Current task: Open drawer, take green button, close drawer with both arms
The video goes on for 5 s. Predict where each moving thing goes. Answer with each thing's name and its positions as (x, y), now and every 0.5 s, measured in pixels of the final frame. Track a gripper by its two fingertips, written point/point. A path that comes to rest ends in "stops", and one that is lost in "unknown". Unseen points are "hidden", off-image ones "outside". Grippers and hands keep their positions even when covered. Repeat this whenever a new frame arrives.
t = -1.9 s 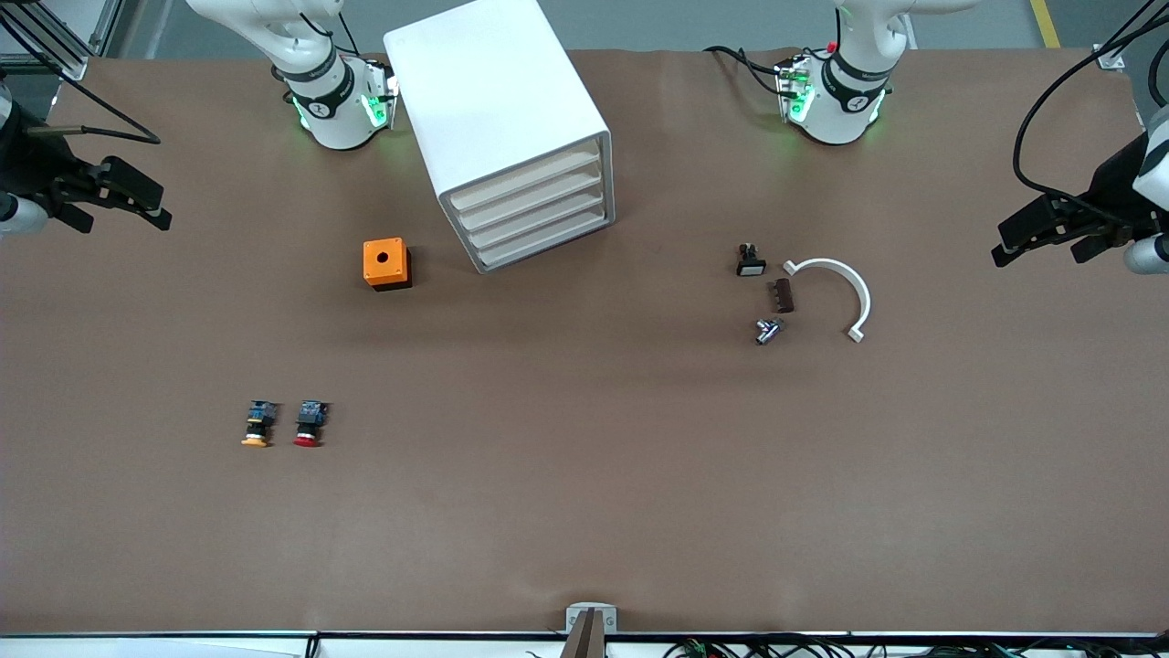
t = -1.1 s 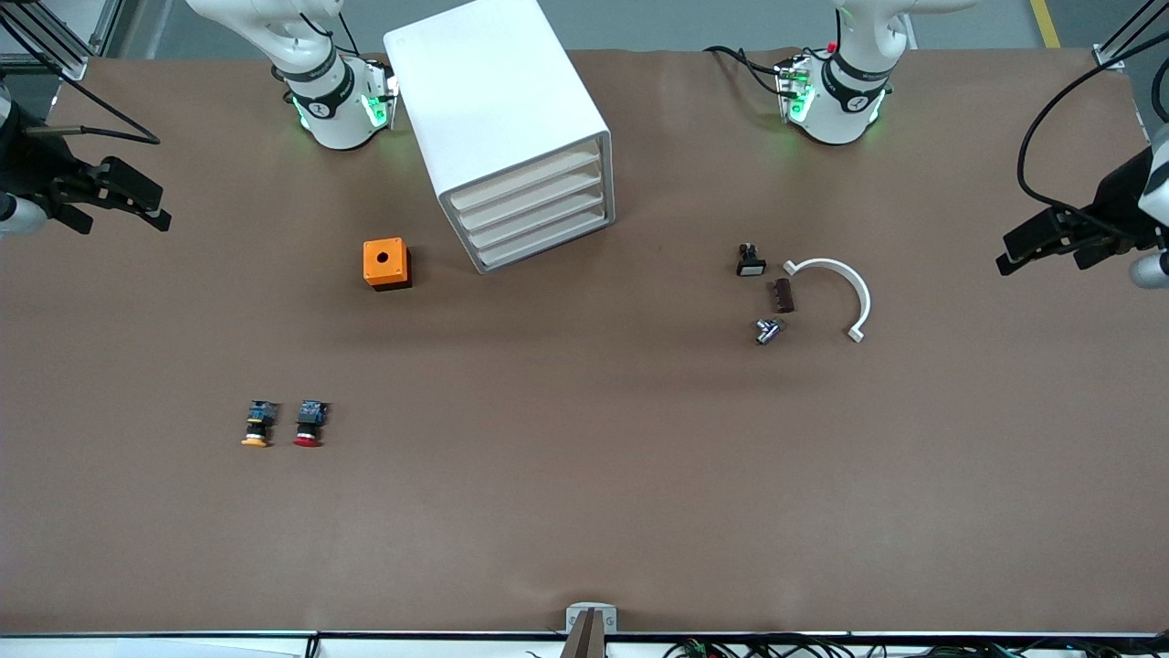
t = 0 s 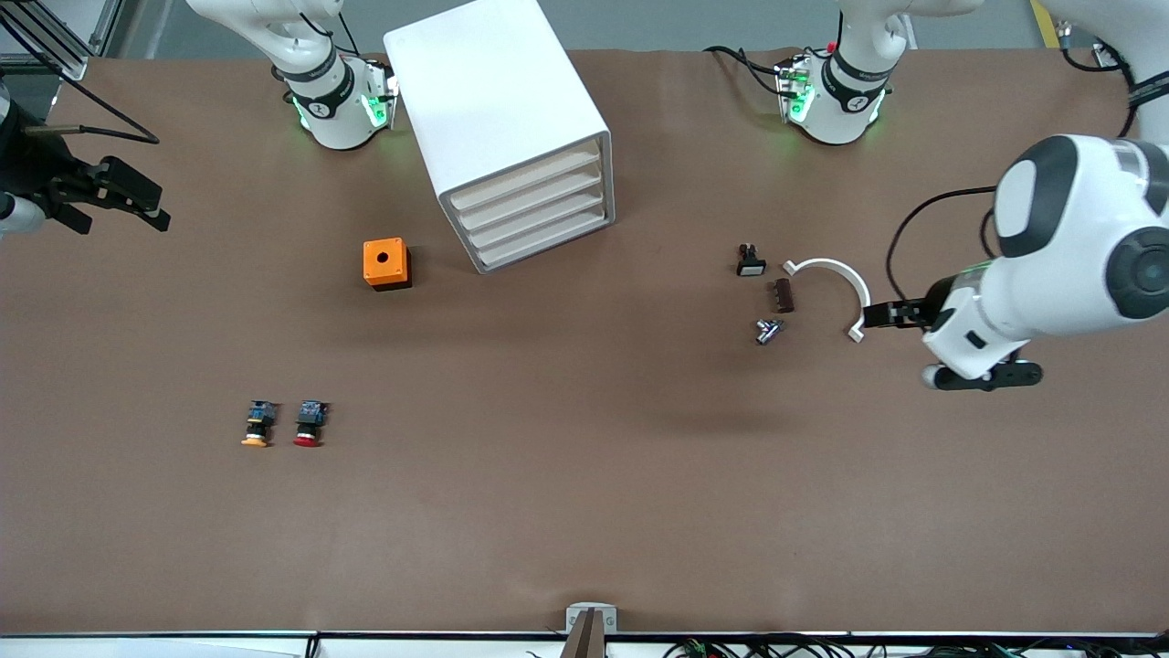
white drawer: (515, 174) (515, 174) (515, 174) (515, 174) (515, 174) (515, 174) (515, 174) (515, 174) (518, 179) (532, 210) (546, 239)
robot's left gripper: (867, 321)/(927, 317) (756, 320)/(808, 301) (671, 310)/(705, 264) (618, 296)/(630, 249) (602, 273)/(602, 237) (590, 233)/(590, 215) (588, 204)/(588, 189) (585, 192)/(585, 186) (585, 192)/(585, 188) (602, 233)/(602, 229) (614, 260)/(614, 255)
robot's right gripper: (92, 228)/(165, 225) (92, 228)/(165, 225) (93, 228)/(165, 225) (93, 228)/(165, 225) (93, 228)/(165, 225) (88, 227)/(161, 225) (128, 270)/(195, 268) (143, 298)/(206, 298) (176, 290)/(237, 300) (246, 270)/(303, 295) (336, 247)/(385, 282)

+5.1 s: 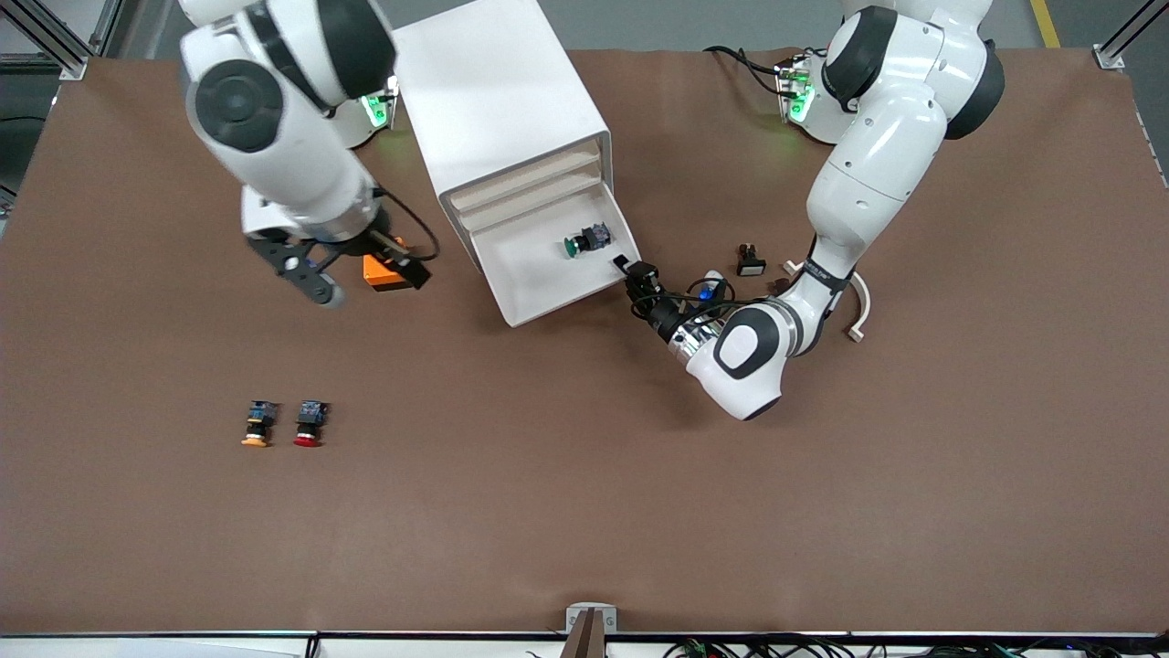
green push button: (586, 239) (586, 239) (586, 239) (586, 239) (586, 239) (586, 241) (578, 252) (524, 307) (436, 373) (385, 404) (363, 415)
robot's left gripper: (616, 262)/(615, 257) (621, 286)/(624, 262) (622, 330)/(640, 287) (640, 352)/(671, 309) (661, 381)/(697, 344) (640, 395)/(684, 366) (639, 395)/(685, 370) (632, 387)/(678, 363) (619, 364)/(666, 345) (596, 352)/(642, 333) (580, 342)/(625, 325)
robot's right gripper: (368, 242)/(415, 279) (499, 241)/(534, 281) (557, 237)/(587, 275) (573, 223)/(601, 260) (584, 217)/(610, 254) (592, 228)/(604, 245) (584, 238)/(598, 253) (531, 290)/(552, 302) (441, 355)/(464, 361) (396, 387)/(418, 389) (362, 402)/(382, 404)

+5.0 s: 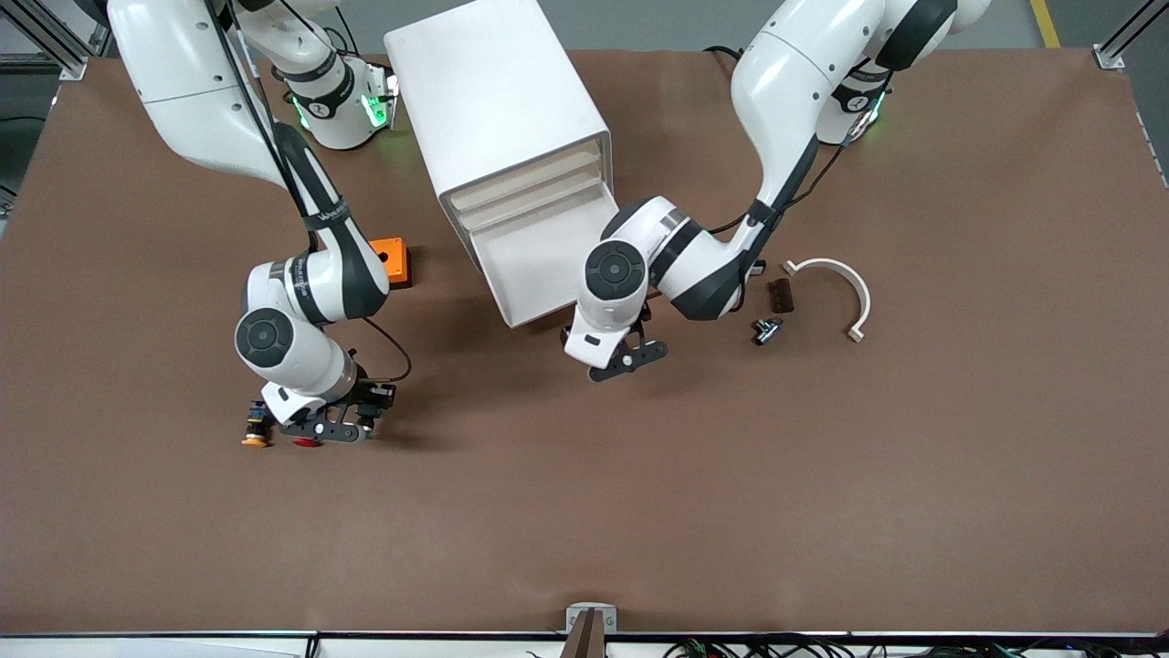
white drawer: (548, 243) (548, 243) (541, 229) (532, 211) (522, 190) (517, 177) stops
robot's left gripper: (580, 342)/(626, 325) (562, 327)/(608, 311) (544, 309)/(590, 293) (525, 288)/(569, 270) (512, 270)/(553, 248) (505, 251)/(544, 228) (503, 251)/(542, 227) (510, 277)/(551, 253) (542, 311)/(588, 283) (681, 326)/(734, 299) (807, 297)/(871, 285)
robot's right gripper: (362, 401)/(383, 403) (359, 401)/(380, 403) (352, 402)/(374, 404) (334, 404)/(380, 409) (293, 399)/(344, 399) (197, 365)/(255, 366) (131, 320)/(196, 322) (112, 305)/(178, 308) (95, 308)/(163, 311) (96, 307)/(165, 310) (104, 302)/(173, 303)

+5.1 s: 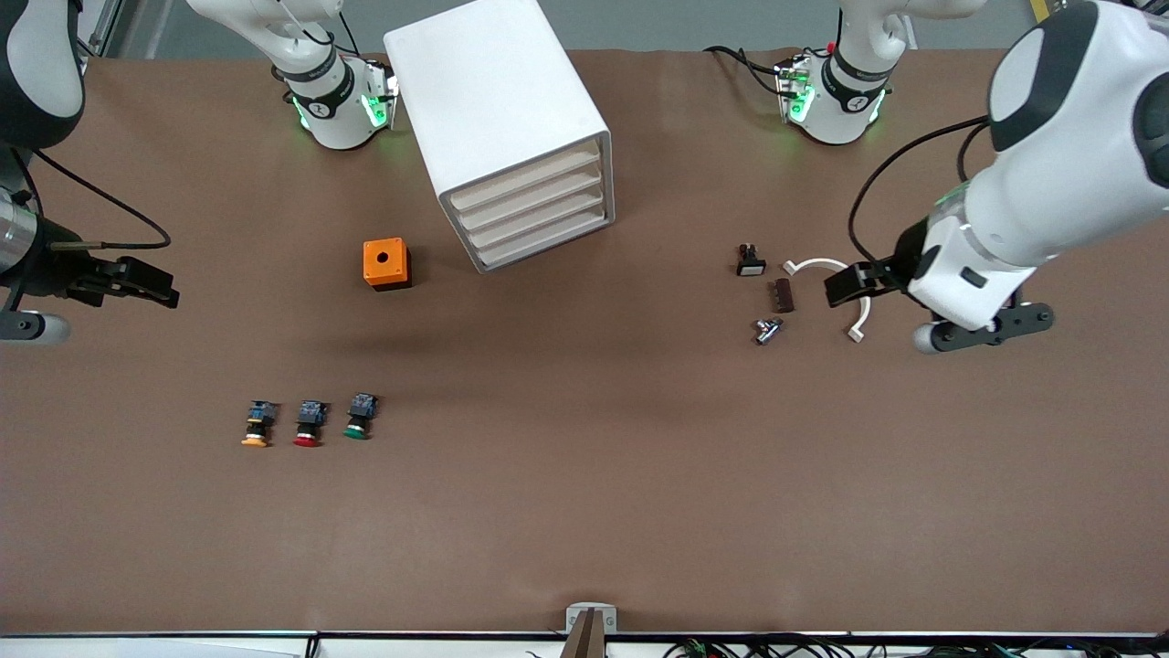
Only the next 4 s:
robot's left gripper: (833, 300)/(898, 287) (933, 303)/(998, 293) (941, 302)/(1005, 294) (927, 276)/(991, 269) (927, 270)/(991, 263) (945, 281)/(1010, 274) (960, 285)/(1027, 278) (988, 292)/(1054, 282) (999, 288)/(1068, 278)
robot's right gripper: (104, 299)/(173, 300) (100, 281)/(171, 281) (97, 254)/(169, 254) (90, 235)/(163, 235) (79, 223)/(154, 223) stops

